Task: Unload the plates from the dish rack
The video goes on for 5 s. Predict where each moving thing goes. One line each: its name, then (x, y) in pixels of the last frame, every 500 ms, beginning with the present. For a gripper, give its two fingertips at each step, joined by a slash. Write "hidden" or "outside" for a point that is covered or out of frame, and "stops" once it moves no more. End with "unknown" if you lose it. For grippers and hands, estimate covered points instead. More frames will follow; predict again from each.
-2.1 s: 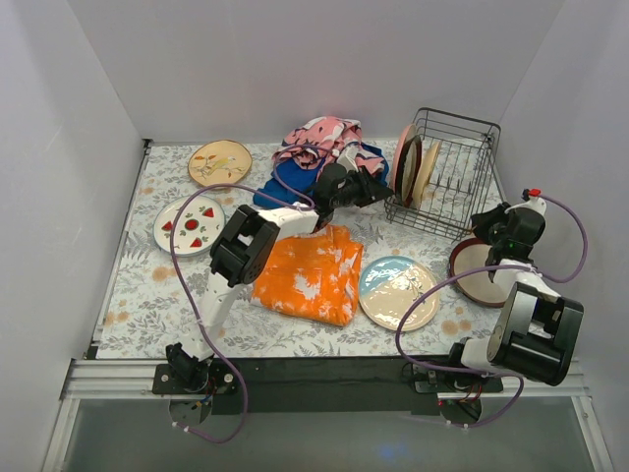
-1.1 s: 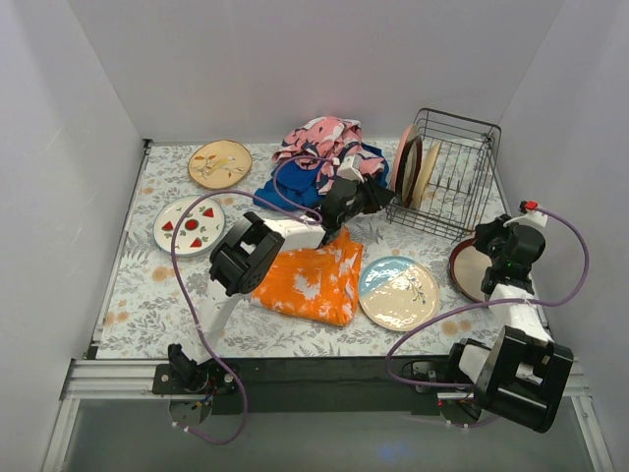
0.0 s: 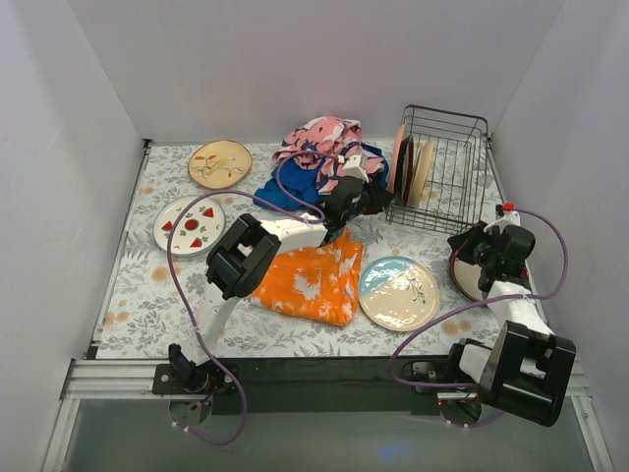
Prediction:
yellow bird-pattern plate: (423, 174) (424, 175) (424, 176) (426, 177) (426, 177) (423, 175) (423, 175) (423, 175) (424, 169) (416, 148) (346, 177)
robot's left gripper: (389, 197)/(395, 196) (389, 197)/(395, 197) (389, 197)/(395, 197) (395, 202)/(401, 202) (392, 207)/(405, 210) (401, 201)/(416, 206) (374, 207)/(391, 211) (333, 235)/(349, 238) (311, 247)/(328, 251) (308, 232)/(327, 230) (264, 175)/(280, 167)
robot's right gripper: (450, 238)/(450, 238) (454, 227)/(463, 231) (465, 204)/(481, 212) (467, 202)/(482, 210) (458, 202)/(473, 209) (450, 193)/(466, 198) (426, 179)/(443, 181) (413, 183)/(426, 184) (416, 184)/(418, 184) (425, 162)/(428, 162) (348, 212)/(349, 209)

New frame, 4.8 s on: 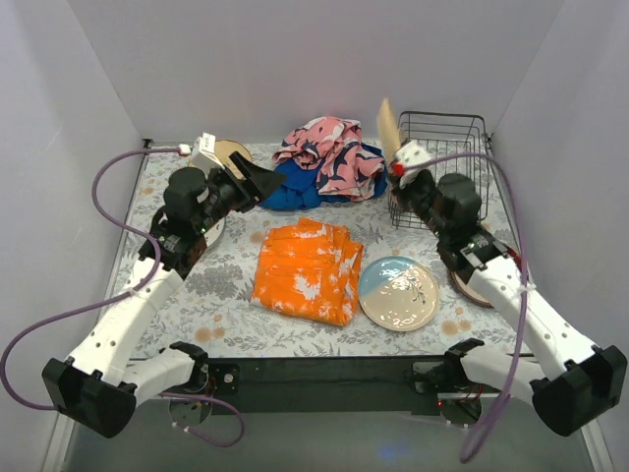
yellow bird-pattern plate: (389, 135) (321, 202) (302, 217) (301, 212) (299, 211) (278, 197) (226, 153) (221, 158) stops
robot's left gripper: (271, 185)/(286, 175) (269, 190)/(284, 183) (260, 209)/(280, 202) (252, 221)/(274, 214) (273, 220)/(276, 218) (254, 206)/(256, 203) (202, 169)/(203, 165) (206, 176)/(207, 173) (205, 174)/(207, 169) (199, 177)/(204, 163) (195, 179)/(201, 166)
robot's right gripper: (388, 171)/(391, 169) (327, 235)/(327, 232) (319, 237)/(319, 235) (318, 230)/(318, 228) (314, 237)/(314, 233) (308, 251)/(322, 221) (327, 261)/(357, 232) (339, 262)/(370, 236) (344, 259)/(377, 235) (349, 254)/(384, 233) (350, 252)/(385, 233)

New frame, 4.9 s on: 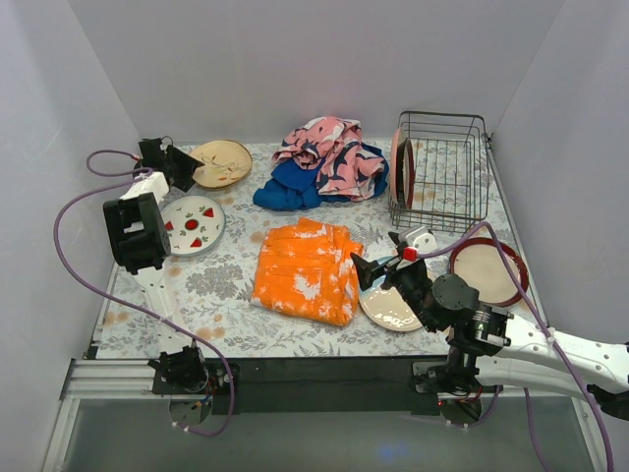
robot's left gripper: (195, 179)/(201, 165) (193, 180)/(197, 171) (182, 168)/(190, 153) (282, 207)/(292, 199) (309, 251)/(320, 248) (307, 246)/(318, 243) stops
robot's right gripper: (350, 252)/(386, 233) (349, 253)/(384, 233) (354, 247)/(390, 232) (409, 191)/(432, 191) (399, 184)/(413, 183) (396, 178)/(405, 177) (396, 175)/(397, 175) (402, 174)/(402, 174) (410, 176)/(410, 176) (416, 175)/(416, 175) (419, 174)/(419, 174)

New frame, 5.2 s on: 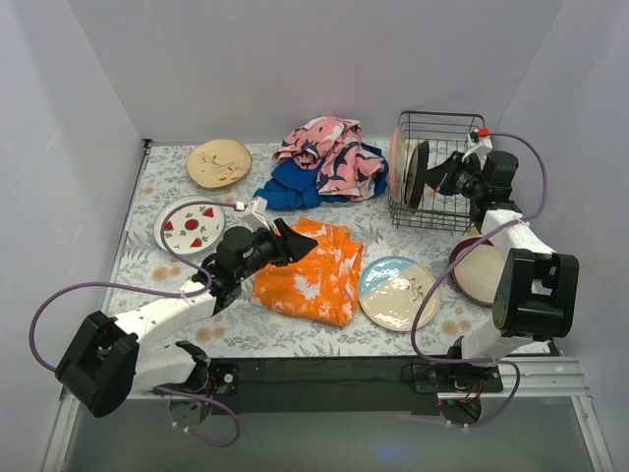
dark red-rimmed plate: (417, 174) (417, 174) (417, 174) (418, 174) (418, 174) (416, 174) (413, 174) (410, 173) (410, 171) (411, 164) (415, 154)
robot's right gripper: (421, 173)/(421, 173) (423, 170)/(423, 170) (422, 170)/(422, 170) (423, 173)/(425, 173) (416, 171)/(428, 174) (407, 164)/(421, 167) (413, 173)/(420, 174) (406, 173)/(413, 173) (405, 169)/(412, 169) (405, 164)/(412, 164) (409, 150)/(416, 149)

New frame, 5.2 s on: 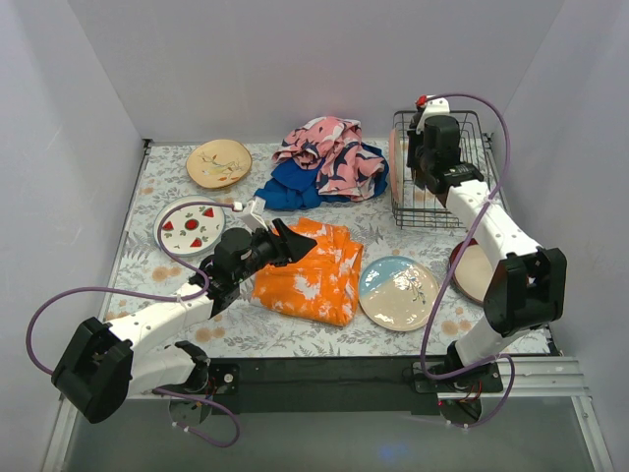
dark red-rimmed plate: (417, 151) (440, 161) (461, 174) (470, 213) (480, 252) (487, 269) (488, 269) (489, 269) (490, 269) (489, 270) (485, 270)
robot's right gripper: (411, 149)/(418, 149) (430, 146)/(438, 145) (466, 178)/(476, 178) (468, 234)/(477, 233) (463, 256)/(470, 254) (466, 261)/(473, 259) (469, 262)/(477, 260) (476, 267)/(483, 264) (467, 271)/(479, 268) (459, 273)/(475, 269) (448, 270)/(468, 266)

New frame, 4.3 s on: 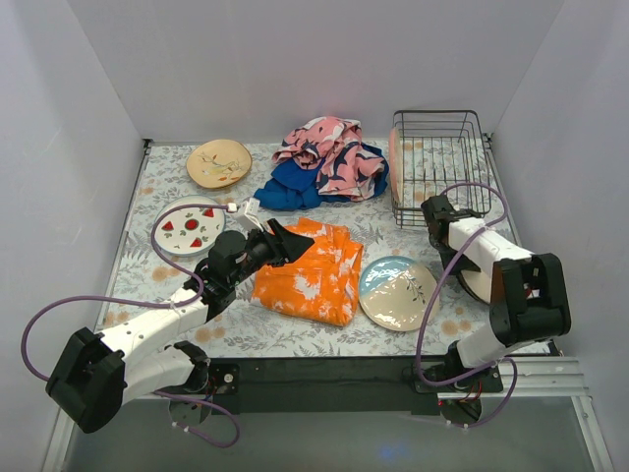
robot's right gripper: (461, 274)/(477, 270) (452, 272)/(472, 268) (437, 269)/(454, 267) (444, 267)/(453, 266) (463, 265)/(465, 265) (461, 266)/(464, 266) (419, 209)/(438, 208) (378, 154)/(407, 150) (375, 156)/(396, 151) (383, 158)/(399, 155) (391, 154)/(395, 153)

